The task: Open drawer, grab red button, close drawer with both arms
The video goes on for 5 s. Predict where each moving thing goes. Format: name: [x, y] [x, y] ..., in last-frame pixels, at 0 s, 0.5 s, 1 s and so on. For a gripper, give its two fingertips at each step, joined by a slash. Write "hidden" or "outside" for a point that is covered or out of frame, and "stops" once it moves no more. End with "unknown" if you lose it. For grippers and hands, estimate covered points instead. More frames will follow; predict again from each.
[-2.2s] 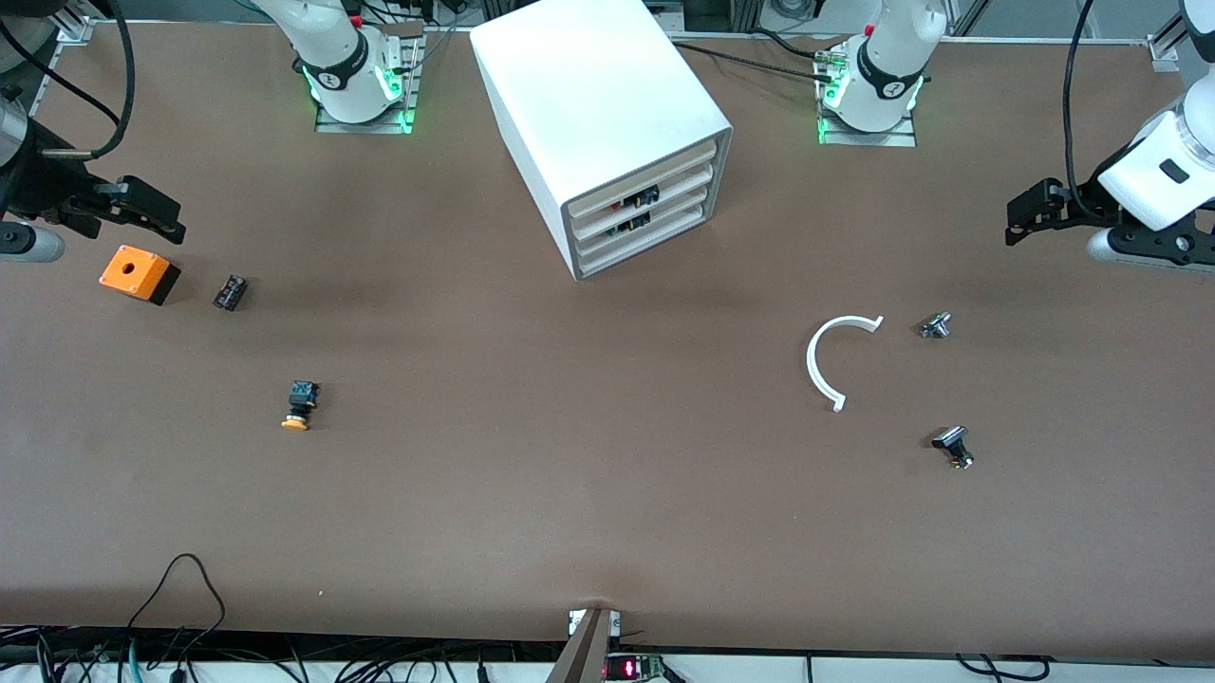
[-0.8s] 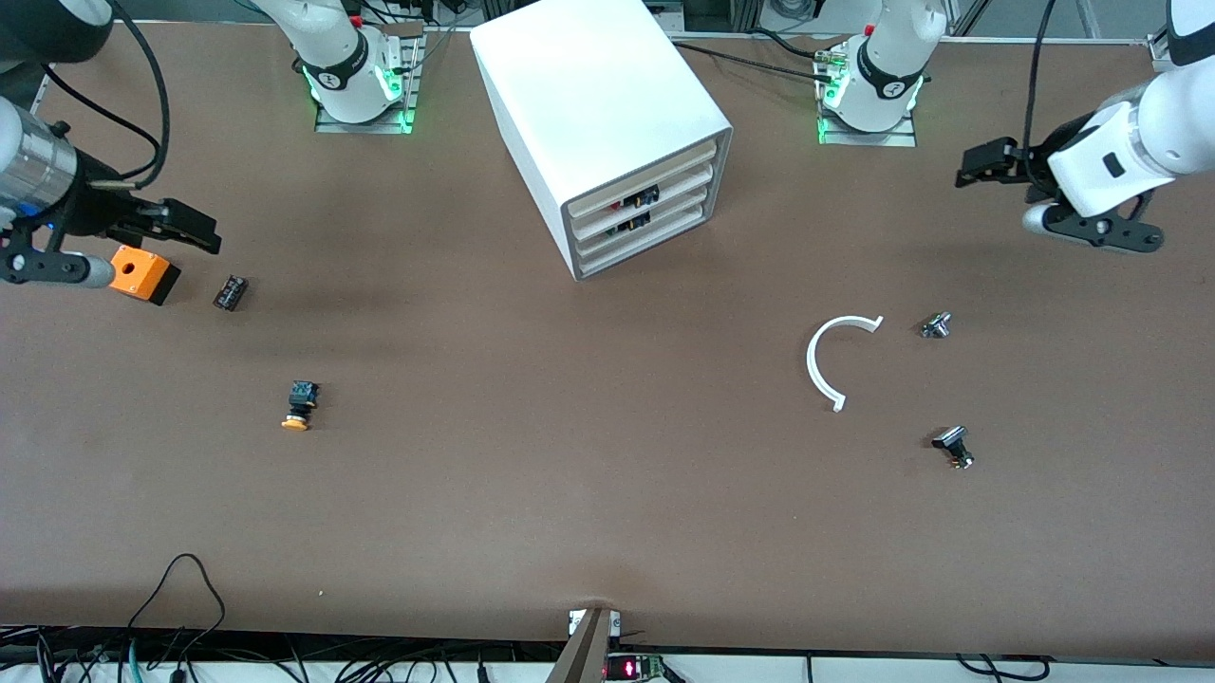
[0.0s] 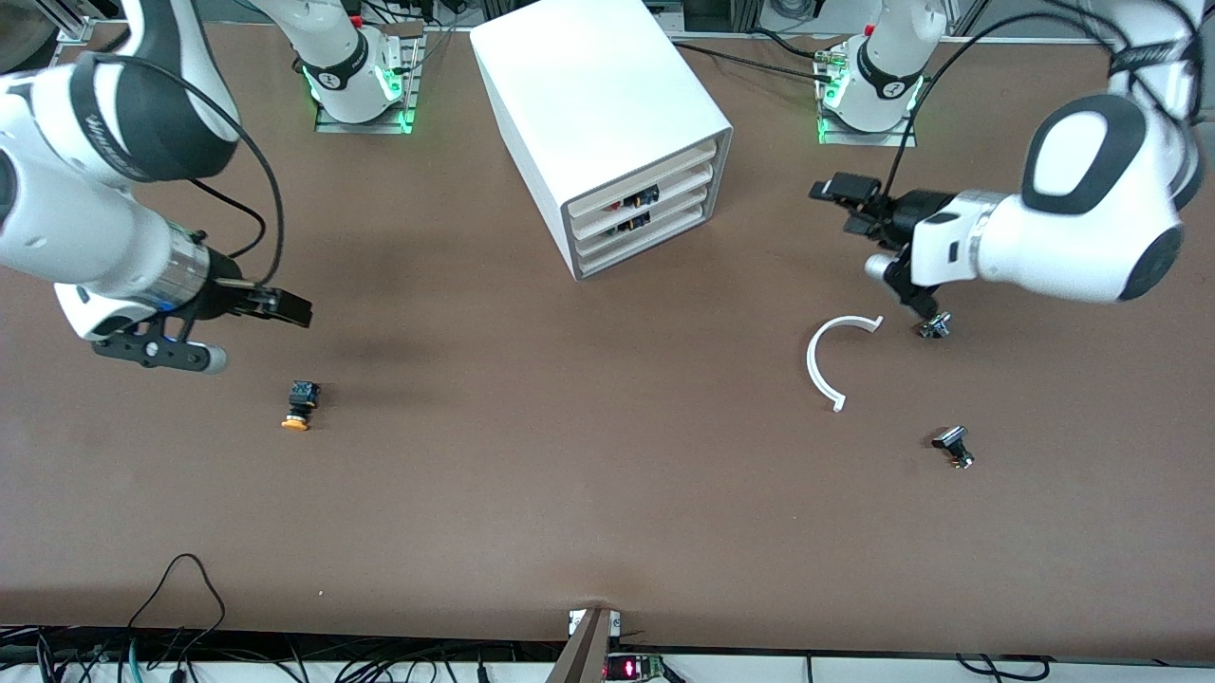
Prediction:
white drawer: [615, 150] [615, 150] [615, 150] [615, 150] [615, 150] [615, 150] [618, 155] [642, 196] [662, 231] [669, 244] [670, 247]
red push button: [634, 199] [634, 199] [634, 199] [634, 199] [634, 199] [634, 199] [637, 204] [662, 246] [683, 281] [690, 296] [691, 298]
robot's left gripper: [812, 192]/[843, 223] [731, 225]/[745, 255] [700, 218]/[704, 240] [675, 202]/[676, 218] [670, 185]/[670, 199] [667, 185]/[667, 195] [666, 193]/[666, 197] [688, 235]/[688, 239] [712, 272]/[712, 275] [721, 289]/[722, 299] [751, 287]/[758, 316]
robot's right gripper: [243, 309]/[305, 321] [315, 332]/[372, 353] [362, 340]/[416, 369] [399, 348]/[449, 382] [441, 347]/[487, 387] [485, 347]/[525, 392] [509, 344]/[547, 390] [540, 326]/[574, 376] [618, 271]/[651, 319] [663, 240]/[692, 286] [671, 265]/[699, 309]

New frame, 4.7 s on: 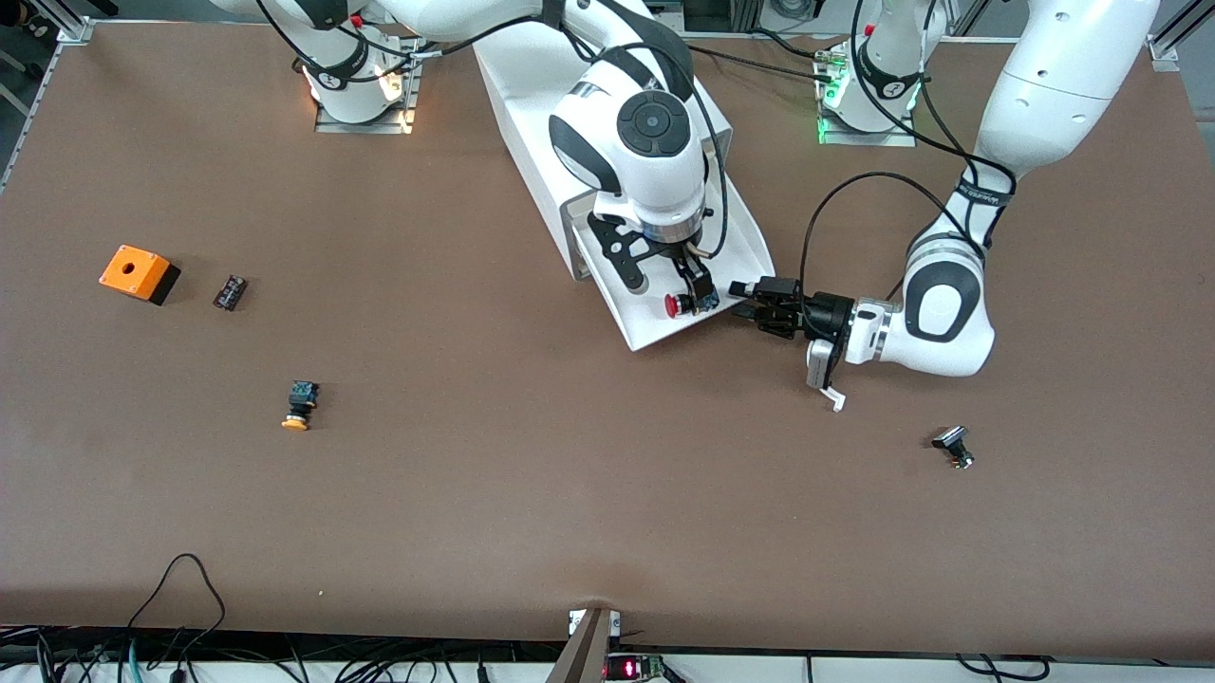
red push button: [691, 298] [691, 298] [688, 297] [684, 297] [674, 299] [601, 334] [482, 369] [379, 399] [372, 404] [366, 409] [363, 412]
robot's left gripper: [728, 289]/[730, 307] [772, 287]/[786, 317] [842, 285]/[878, 313] [895, 271]/[950, 289] [975, 256]/[1046, 274] [963, 274]/[1034, 283] [851, 328]/[915, 319] [776, 354]/[831, 339] [749, 357]/[801, 339] [743, 361]/[795, 341] [741, 364]/[792, 344]
robot's right gripper: [666, 244]/[694, 289] [675, 278]/[701, 321] [682, 280]/[706, 320] [692, 291]/[703, 309] [676, 289]/[688, 309] [602, 322]/[622, 337] [453, 367]/[479, 373] [365, 393]/[389, 392] [337, 405]/[358, 401] [339, 413]/[370, 406] [306, 425]/[357, 414]

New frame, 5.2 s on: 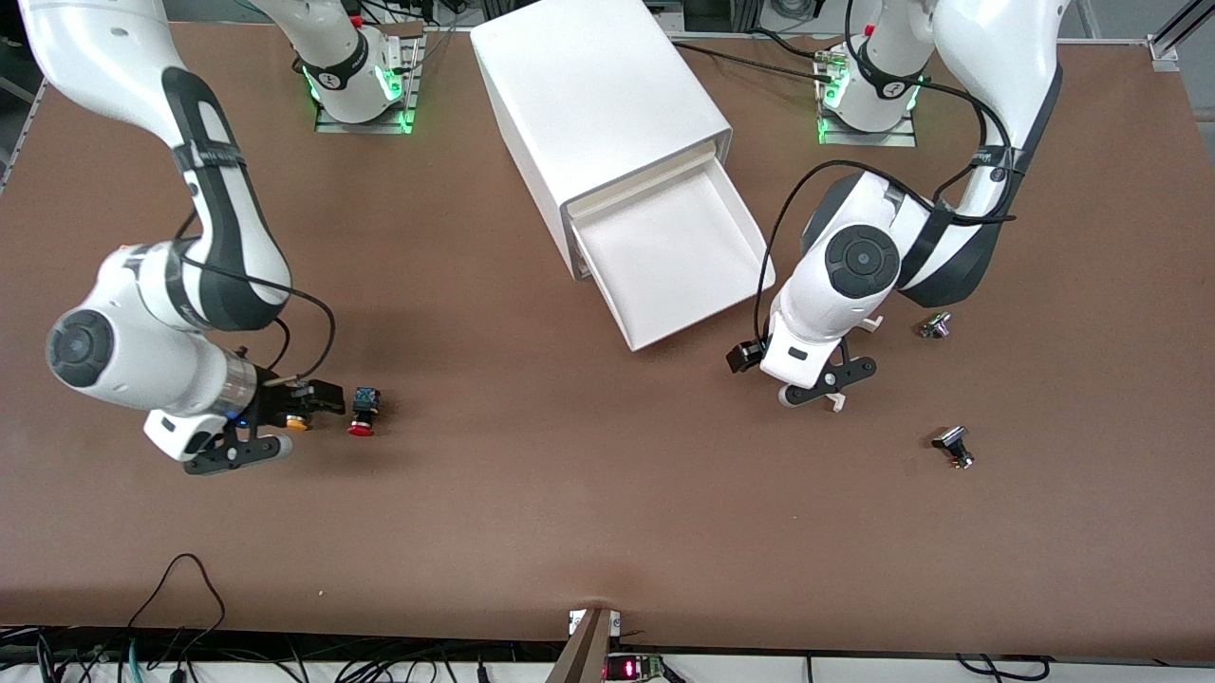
white drawer: [670, 247] [670, 246] [670, 245] [650, 210] [629, 174] [616, 152] stops
robot's left gripper: [742, 365]/[793, 345] [719, 378]/[766, 356] [684, 349]/[730, 329] [653, 313]/[698, 292] [633, 281]/[679, 263] [615, 252]/[660, 235] [611, 245]/[657, 229] [622, 247]/[669, 230] [693, 283]/[749, 268] [779, 308]/[844, 299] [898, 318]/[971, 321]
robot's right gripper: [283, 420]/[337, 408] [215, 380]/[283, 368] [193, 336]/[267, 322] [147, 272]/[229, 266] [113, 227]/[195, 230] [104, 205]/[183, 218] [108, 204]/[187, 218] [104, 210]/[186, 218] [83, 224]/[166, 231] stops

